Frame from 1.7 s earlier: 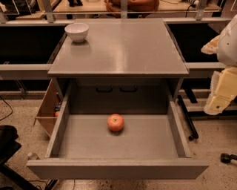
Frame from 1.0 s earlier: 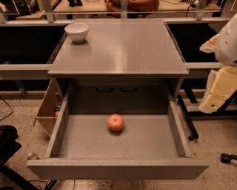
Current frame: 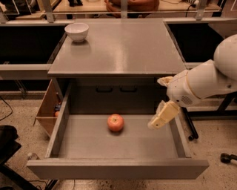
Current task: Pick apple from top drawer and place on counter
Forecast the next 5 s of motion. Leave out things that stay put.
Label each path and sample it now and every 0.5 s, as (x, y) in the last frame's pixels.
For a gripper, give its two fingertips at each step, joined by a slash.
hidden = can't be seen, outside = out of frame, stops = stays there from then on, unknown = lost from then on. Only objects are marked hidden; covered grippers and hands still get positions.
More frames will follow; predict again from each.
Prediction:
red apple: (116, 122) (116, 122) (116, 122) (116, 122) (116, 122) (116, 122) (115, 120) (114, 117) (112, 114) (111, 112) (107, 93)
robot gripper: (151, 126)/(158, 81) (132, 119)/(144, 80) (115, 119)/(129, 84) (110, 126)/(123, 91) (109, 130)/(119, 96) (109, 131)/(116, 101) (109, 129)/(113, 106) (109, 126)/(111, 108) (107, 124)/(109, 106) (106, 122)/(107, 103) (101, 105)/(104, 85)

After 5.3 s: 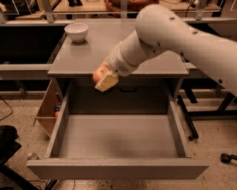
red apple: (103, 76) (106, 44) (109, 27) (111, 23) (112, 30) (112, 45) (110, 52) (110, 52) (110, 52) (108, 52) (108, 52)
robot gripper: (97, 88)/(102, 67) (99, 55)/(104, 35) (100, 36)/(106, 19) (101, 31)/(108, 16) (103, 36)/(108, 23) (103, 49)/(108, 38) (102, 56)/(107, 45) (102, 56)/(107, 45) (101, 56)/(107, 45) (97, 60)/(111, 40) (98, 57)/(117, 31)

